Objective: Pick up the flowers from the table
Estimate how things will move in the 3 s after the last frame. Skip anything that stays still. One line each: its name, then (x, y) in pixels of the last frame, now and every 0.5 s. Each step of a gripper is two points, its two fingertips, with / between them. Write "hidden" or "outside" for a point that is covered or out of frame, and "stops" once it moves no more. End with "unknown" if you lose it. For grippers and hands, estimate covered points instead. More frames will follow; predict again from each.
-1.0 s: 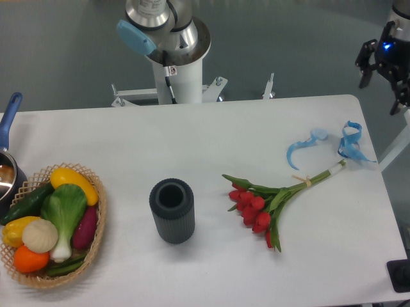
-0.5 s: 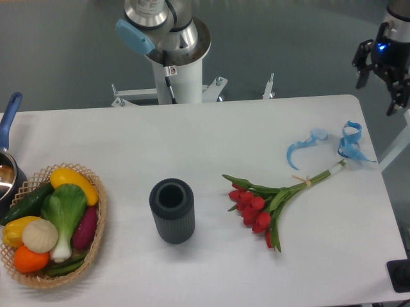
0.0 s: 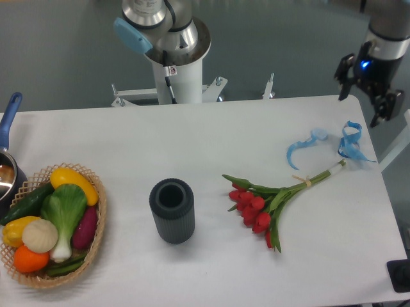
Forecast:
gripper: (374, 121)/(344, 97) (335, 168)/(306, 145) (314, 187)/(287, 165) (296, 199)/(272, 176) (290, 203)/(267, 180) (288, 206)/(266, 184) (281, 201)/(274, 193)

